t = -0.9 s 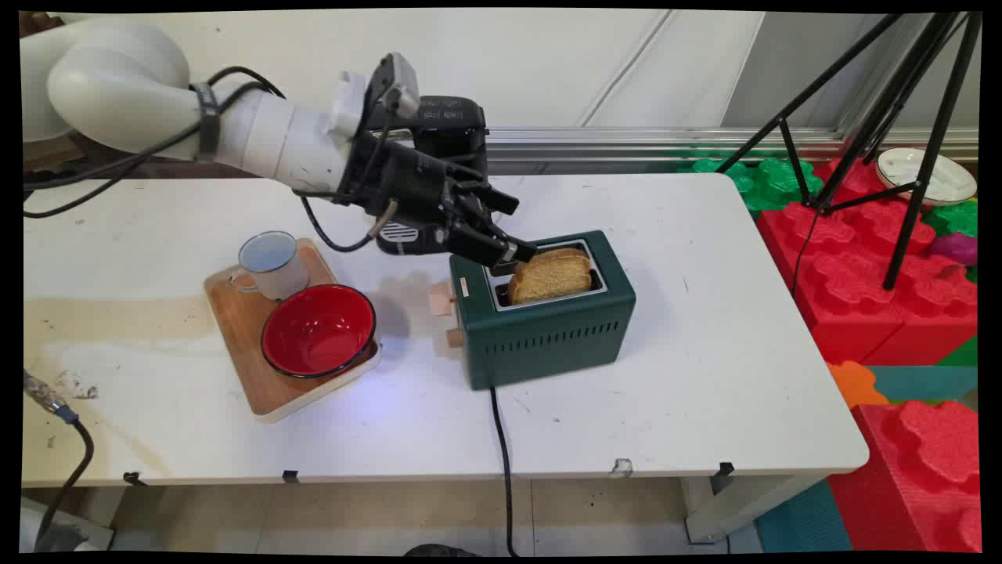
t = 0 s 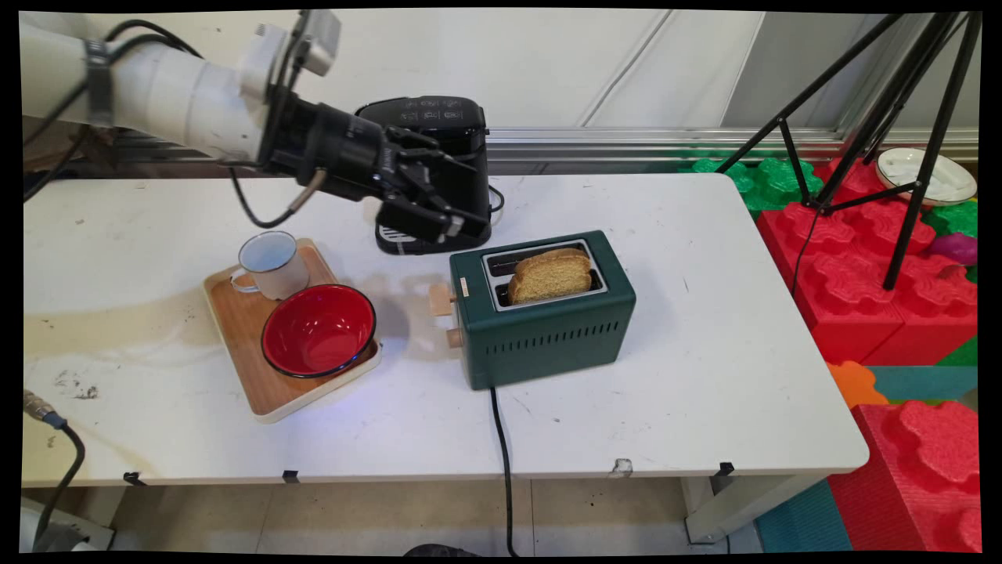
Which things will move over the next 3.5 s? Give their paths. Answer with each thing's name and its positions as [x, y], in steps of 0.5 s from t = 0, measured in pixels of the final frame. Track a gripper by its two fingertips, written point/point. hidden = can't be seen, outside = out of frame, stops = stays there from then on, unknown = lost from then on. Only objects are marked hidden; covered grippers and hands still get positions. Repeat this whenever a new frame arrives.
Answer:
beige toaster lever: [441, 299] [441, 299] [441, 299] [441, 299] [441, 299] [443, 304] [445, 313] [446, 321]
black robot gripper: [482, 229]/[474, 174] [463, 246]/[457, 193] [444, 263]/[439, 212] [427, 279]/[424, 233] [438, 283]/[439, 268] [448, 291]/[450, 285] [451, 301]/[453, 295] [449, 310]/[453, 304]

